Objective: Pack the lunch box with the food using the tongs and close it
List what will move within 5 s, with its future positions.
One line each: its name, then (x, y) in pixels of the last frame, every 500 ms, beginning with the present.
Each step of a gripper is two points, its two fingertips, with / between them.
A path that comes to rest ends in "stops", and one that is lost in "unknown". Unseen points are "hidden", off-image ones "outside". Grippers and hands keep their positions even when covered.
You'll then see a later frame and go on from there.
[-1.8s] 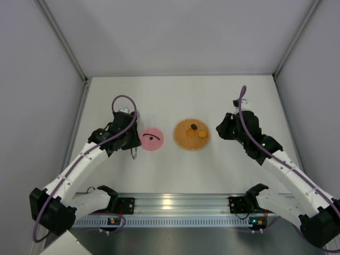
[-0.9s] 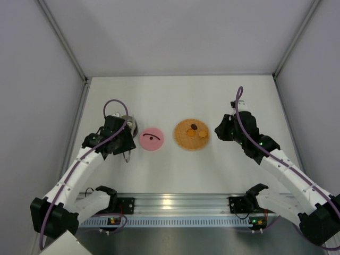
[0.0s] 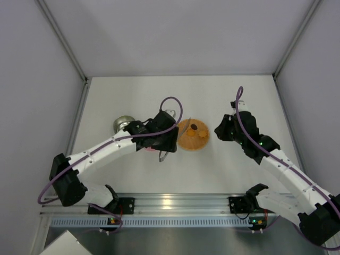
metal tongs: (172, 137) (186, 144) (193, 148) (194, 149) (194, 149) (194, 148) (194, 148) (193, 149) (192, 151) (192, 148) (179, 139)
orange flower-shaped food piece: (203, 134) (203, 134) (203, 134) (203, 134) (203, 134) (203, 134) hidden hidden hidden (200, 131) (186, 121)
robot's left gripper: (164, 147)/(175, 149) (181, 154)/(192, 157) (185, 156)/(195, 159) (186, 157)/(196, 159) (188, 157)/(196, 159) (188, 156)/(196, 158) (189, 156)/(197, 158) (188, 157)/(196, 159) (187, 160)/(194, 162) (188, 158)/(194, 160) (179, 150)/(186, 151)

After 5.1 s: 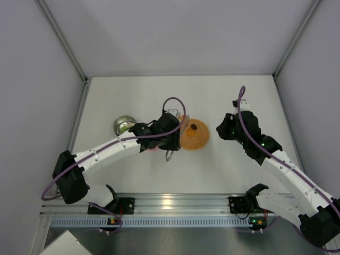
metal tongs: (176, 137) (143, 138) (133, 137) (145, 132) (176, 139) (182, 139) (187, 139) (187, 142) (188, 142) (186, 139) (168, 133)
orange flower-shaped food piece: (182, 118) (144, 120) (128, 122) hidden (131, 127) (131, 127) (131, 127) (131, 127) (131, 127) (131, 127) hidden
dark brown oval food piece: (194, 126) (194, 126) (194, 126) (194, 126) (194, 126) hidden hidden hidden hidden hidden (168, 114)
robot's left gripper: (172, 146)/(179, 147) (131, 143)/(138, 141) (127, 148)/(135, 145) (130, 143)/(139, 141) (171, 149)/(180, 151) (180, 148)/(189, 149) (182, 149)/(189, 150) (183, 151)/(190, 152) (183, 151)/(189, 152) (182, 148)/(188, 149) (168, 143)/(175, 144)

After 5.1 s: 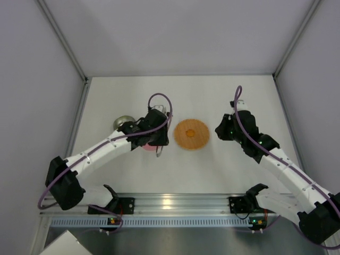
metal tongs: (164, 132) (139, 133) (139, 135) (145, 132) (149, 130) (149, 130) (148, 127) (140, 123) (129, 136) (129, 138) (142, 131)
dark brown oval food piece: (168, 114) (154, 122) (152, 121) (152, 121) (152, 121) (152, 120) (150, 117) (146, 105) hidden hidden hidden
robot's left gripper: (161, 142)/(168, 142) (134, 145)/(141, 143) (139, 146)/(146, 144) (143, 144)/(150, 143) (147, 140)/(154, 139) (148, 140)/(153, 139) (148, 137)/(153, 136) (139, 131)/(144, 130) (130, 146)/(135, 144) (127, 149)/(135, 146) (144, 137)/(152, 136)

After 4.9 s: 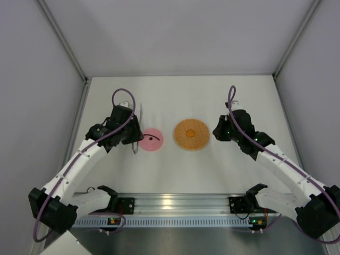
metal tongs: (133, 129) (178, 140) (184, 145) (184, 147) (183, 151) (184, 150) (185, 148) (183, 144) (172, 137) (147, 136) (125, 142)
round orange cracker: (191, 133) (191, 133) hidden hidden hidden hidden hidden hidden (176, 117) (149, 117) hidden
robot's left gripper: (136, 139)/(143, 137) (172, 150)/(181, 151) (178, 153)/(187, 155) (178, 155)/(187, 156) (176, 159)/(185, 160) (180, 158)/(187, 160) (182, 157)/(188, 158) (180, 154)/(186, 155) (172, 146)/(179, 147) (144, 145)/(151, 144) (124, 150)/(131, 147)

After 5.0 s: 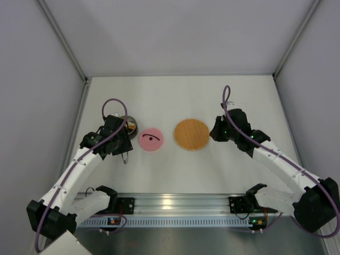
metal tongs: (124, 142) (123, 141) (126, 131) (143, 111) (162, 100) (166, 104) (167, 107) stops
robot's left gripper: (123, 150)/(131, 148) (122, 152)/(130, 150) (124, 142)/(132, 140) (144, 119)/(152, 117) (162, 109)/(170, 107) (162, 114)/(171, 112) (160, 114)/(173, 113) (149, 106)/(163, 103) (143, 136)/(156, 132) (146, 137)/(158, 132) (147, 137)/(155, 132)

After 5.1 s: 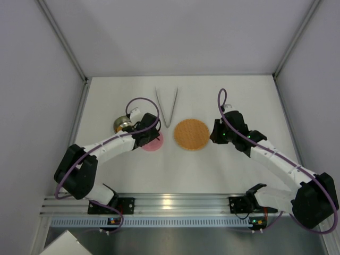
pink round lid: (151, 140) (151, 140) (146, 131) (138, 117) (126, 121) stops
robot's left gripper: (146, 138)/(155, 133) (148, 139)/(154, 136) (154, 135)/(154, 135) (136, 115)/(136, 115) (125, 121)/(125, 121) (124, 122)/(124, 122) (123, 124)/(123, 124) (123, 123)/(123, 123) (123, 123)/(124, 123) (120, 124)/(127, 120) (117, 120)/(126, 115)

